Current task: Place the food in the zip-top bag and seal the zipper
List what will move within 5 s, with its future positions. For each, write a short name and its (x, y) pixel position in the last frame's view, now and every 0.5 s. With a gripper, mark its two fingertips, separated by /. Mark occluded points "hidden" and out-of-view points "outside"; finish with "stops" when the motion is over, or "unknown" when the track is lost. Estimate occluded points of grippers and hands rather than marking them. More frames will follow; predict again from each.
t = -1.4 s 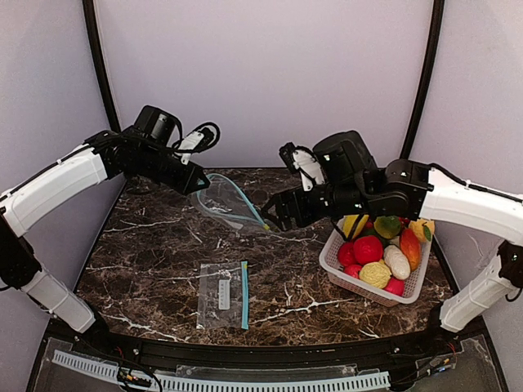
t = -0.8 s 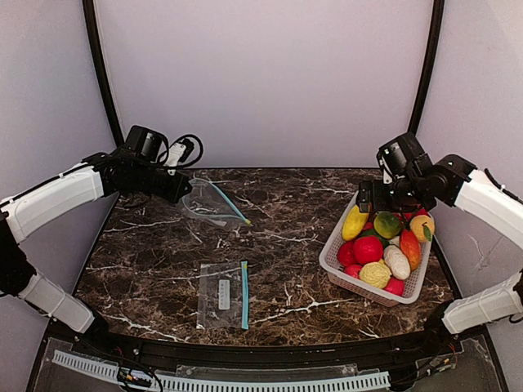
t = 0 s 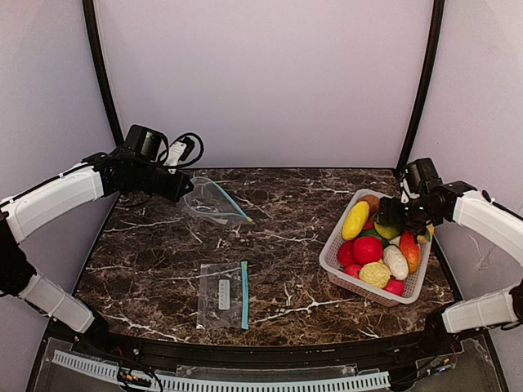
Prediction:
clear zip-top bag with blue zipper: (212, 204) (212, 204) (212, 204) (215, 206) (232, 215) (246, 224) (247, 232) stops
yellow-green citrus fruit: (388, 225) (388, 225) (387, 225) (380, 222) (341, 208) (300, 199) (245, 207) (234, 213) (240, 218) (248, 243) (248, 244)
robot's left gripper: (192, 188)/(192, 188) (193, 189)/(193, 189) (193, 189)/(193, 189) (193, 189)/(194, 189) (205, 192)/(206, 192) (221, 204)/(221, 204) (223, 208)/(223, 208) stops
robot's right gripper: (376, 217)/(404, 225) (374, 216)/(398, 224) (375, 217)/(396, 224) (378, 217)/(398, 223) (360, 187)/(378, 191) (277, 201)/(293, 197) (226, 208)/(242, 204) (223, 213)/(242, 209) (227, 217)/(249, 213) (226, 217)/(252, 213) (224, 216)/(249, 209)

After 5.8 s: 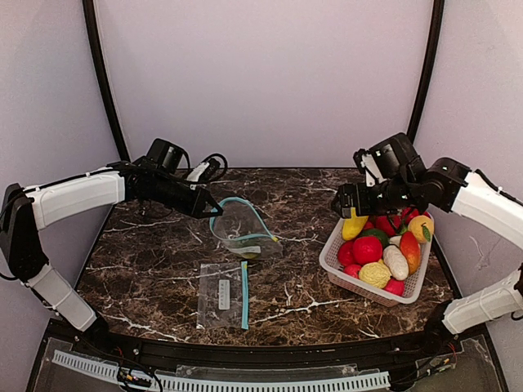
red apple: (368, 250) (368, 250) (368, 250) (369, 250) (369, 244) (328, 225) (256, 217) (226, 220) (237, 232) (244, 240) (245, 240)
robot's right gripper: (333, 205)/(366, 204) (353, 233)/(386, 232) (351, 240)/(383, 238) (353, 246)/(383, 243) (356, 246)/(381, 244) (320, 210)/(344, 207) (224, 223)/(244, 214) (212, 216)/(236, 208) (214, 220)/(247, 210) (235, 213)/(264, 205) (256, 229)/(263, 227)

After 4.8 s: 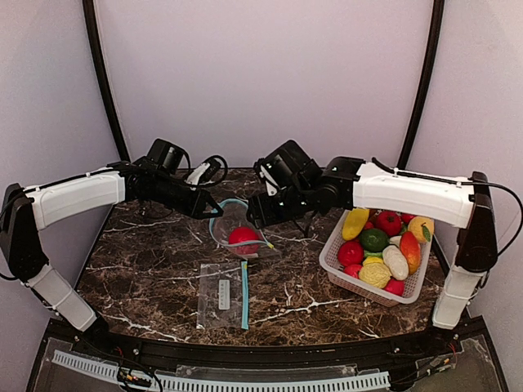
clear zip-top bag with blue zipper: (241, 231) (236, 229) stops
yellow-green citrus fruit: (246, 243) (240, 240) (235, 237) stops
pale yellow wrinkled cabbage: (374, 275) (374, 275) (374, 275) (374, 275) (374, 275) (374, 275) (374, 275) (374, 275) (374, 274) (341, 228) (279, 212)
robot's left gripper: (221, 213)/(222, 213) (221, 202)/(221, 202) (223, 204)/(223, 204) (218, 202)/(218, 203) stops
robot's right gripper: (248, 217)/(271, 212) (258, 228)/(260, 228) (258, 227)/(260, 227) (257, 223)/(278, 218) (321, 222)/(355, 217) (357, 262)/(388, 259) (362, 267)/(391, 265) (363, 270)/(389, 268) (365, 269)/(387, 267) (345, 221)/(367, 221) (251, 206)/(271, 202)

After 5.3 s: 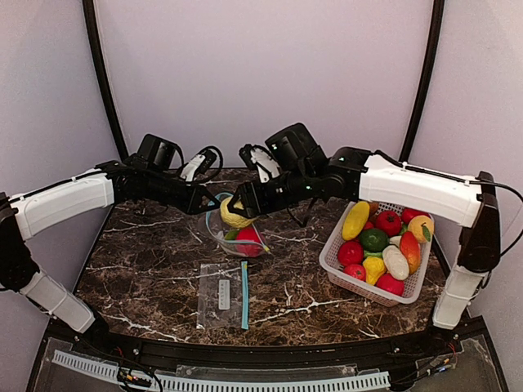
pale yellow wrinkled cabbage: (237, 212) (232, 217) (228, 232) (224, 232) (220, 230) (215, 229) (222, 234) stops
robot's left gripper: (218, 205)/(219, 205) (218, 206)/(219, 206) (218, 206)/(218, 206) (215, 206)/(216, 206) (214, 205)/(215, 205) (200, 200)/(201, 201) (200, 202)/(220, 214) (181, 224)/(207, 229) (189, 232)/(201, 229) (201, 232)/(202, 232) (209, 214)/(210, 214)
robot's right gripper: (230, 208)/(249, 204) (224, 212)/(245, 207) (222, 217)/(250, 209) (236, 222)/(258, 215) (245, 222)/(246, 222) (234, 220)/(235, 220) (244, 217)/(245, 217) (244, 216)/(245, 216) (243, 215)/(244, 215) (242, 214)/(242, 214) (253, 202)/(253, 202)

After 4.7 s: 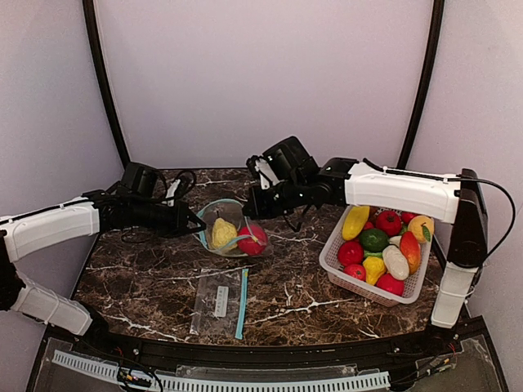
clear zip-top bag with blue zipper: (232, 230) (234, 234) (235, 237) (237, 239) (238, 233) (236, 246) (232, 243) stops
red apple: (252, 239) (253, 244) (255, 249) (256, 253) (255, 249) (252, 264) (248, 263) stops
robot's left gripper: (204, 226)/(205, 226) (212, 227)/(212, 227) (212, 224)/(212, 224) (212, 226)/(212, 226) (212, 209)/(212, 209) (213, 224)/(214, 224) (213, 216)/(213, 216) (209, 219)/(210, 219) stops
robot's right gripper: (244, 211)/(245, 211) (256, 211)/(256, 211) (242, 213)/(267, 210) (236, 225)/(257, 221) (245, 218)/(246, 218) (236, 233)/(258, 228) (285, 203)/(318, 198) (359, 231)/(392, 230) (366, 230)/(395, 230) (359, 233)/(389, 232) (363, 240)/(388, 238)

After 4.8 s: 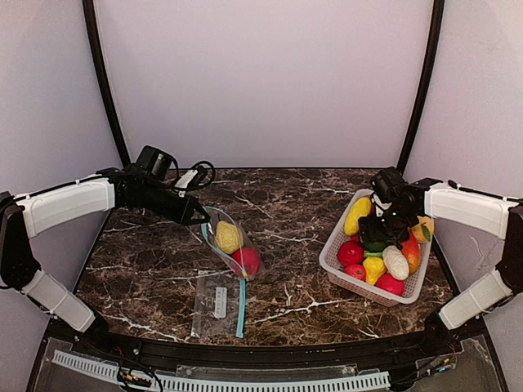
dark green avocado: (374, 239) (379, 237) (338, 229) (265, 219) (264, 201) (361, 205) (372, 235) (374, 250) (369, 255) (366, 253) (361, 239)
white radish with green leaves: (396, 262) (397, 263) (362, 259) (300, 252) (280, 227) (376, 236) (385, 243) stops
robot's right gripper: (361, 238)/(389, 237) (365, 237)/(390, 236) (366, 215)/(391, 216) (253, 220)/(278, 215) (250, 207)/(277, 201) (350, 198)/(378, 201) (362, 242)/(395, 243) (355, 242)/(387, 240) (360, 244)/(387, 241) (356, 249)/(379, 247) (340, 225)/(361, 223)

